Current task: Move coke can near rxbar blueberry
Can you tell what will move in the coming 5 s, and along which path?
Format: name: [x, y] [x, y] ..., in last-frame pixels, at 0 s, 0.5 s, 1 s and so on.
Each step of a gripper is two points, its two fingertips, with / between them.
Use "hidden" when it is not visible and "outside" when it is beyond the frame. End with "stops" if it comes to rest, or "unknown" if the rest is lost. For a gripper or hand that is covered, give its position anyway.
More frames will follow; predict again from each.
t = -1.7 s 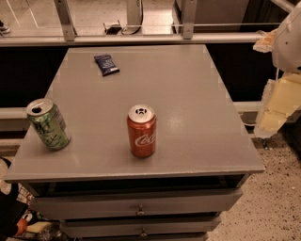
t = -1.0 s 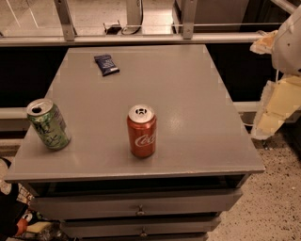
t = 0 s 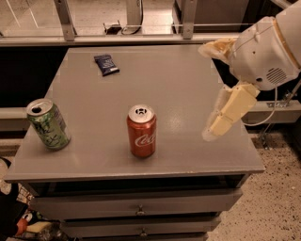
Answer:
robot gripper with yellow fingers: [199, 50]/[206, 137] [190, 60]/[194, 141] [180, 70]/[182, 144] [180, 74]/[182, 151] [170, 80]/[175, 157] [161, 86]/[167, 161] [153, 91]/[160, 164] [145, 95]/[152, 166] [140, 102]/[141, 156] [138, 108]/[133, 145] [137, 107]/[132, 142]

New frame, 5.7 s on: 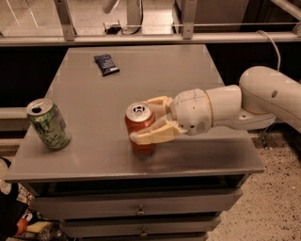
red coke can: [141, 128] [160, 102] [179, 74] [186, 51] [183, 43] [177, 45] [170, 47] [161, 48] [148, 47] [143, 50] [140, 52]
robot gripper with yellow fingers: [137, 106]/[131, 137] [156, 81]/[149, 105] [175, 57]/[168, 72] [182, 37]/[174, 50] [179, 29]/[172, 41] [173, 31]/[166, 42] [166, 34]/[159, 43] [157, 36]/[151, 44] [144, 35]/[137, 43] [138, 38]/[132, 47] [136, 41]/[130, 50]

